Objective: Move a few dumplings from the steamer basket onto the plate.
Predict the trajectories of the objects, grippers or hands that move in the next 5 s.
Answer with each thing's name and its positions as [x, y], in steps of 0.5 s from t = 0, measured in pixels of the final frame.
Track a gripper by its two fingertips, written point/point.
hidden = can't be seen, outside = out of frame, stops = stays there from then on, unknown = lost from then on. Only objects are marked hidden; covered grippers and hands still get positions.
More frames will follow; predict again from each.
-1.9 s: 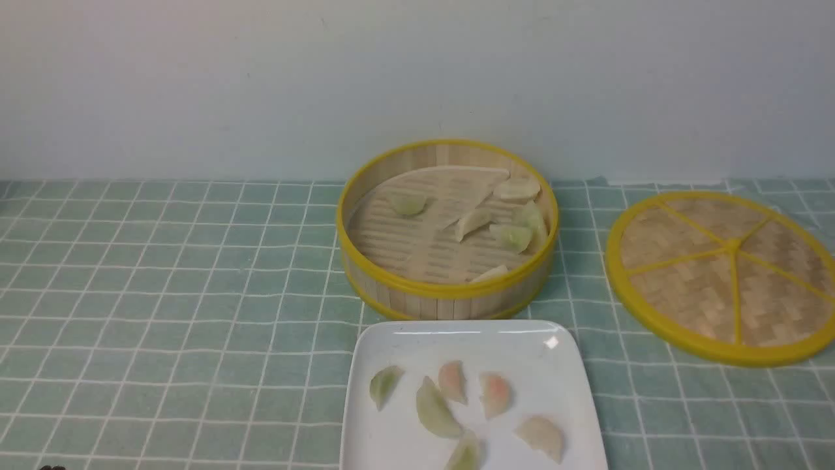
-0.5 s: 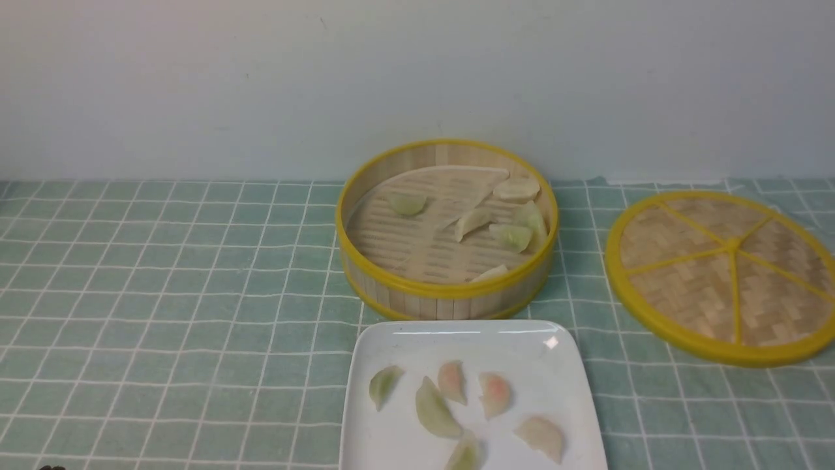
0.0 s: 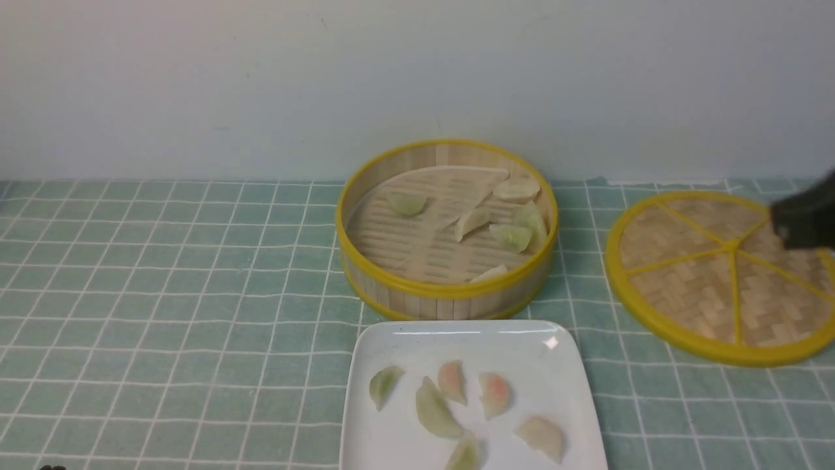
green dumpling: [514, 238] [514, 238] [515, 240] [517, 242] [513, 236] [522, 291] [539, 382] [536, 389] [536, 389] [536, 391] [535, 397]
pale green dumpling: [531, 223] [531, 223] hidden hidden hidden [531, 223] hidden [531, 224] [531, 226] [522, 213] [500, 179]
robot's right gripper: [787, 219]/[787, 219] [545, 172]/[545, 172] [508, 228]/[516, 222] [491, 253]/[520, 231] [490, 192]/[505, 182] [513, 350]/[529, 340] [513, 361]/[543, 342] [475, 200]/[510, 180] [506, 234]/[536, 211] [509, 230]/[528, 217] [471, 169]/[493, 159]

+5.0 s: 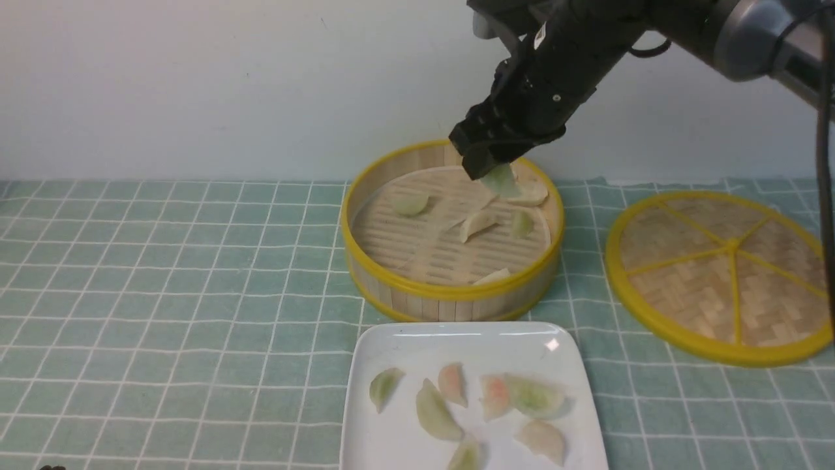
pale green dumpling: [500, 179] [513, 340] [509, 440] [490, 436] stops
robot's right gripper: [471, 169]/[493, 159] [475, 378]/[496, 362] [485, 439]/[513, 420] [532, 330]/[549, 320] [794, 145]/[794, 145] outside outside outside stops

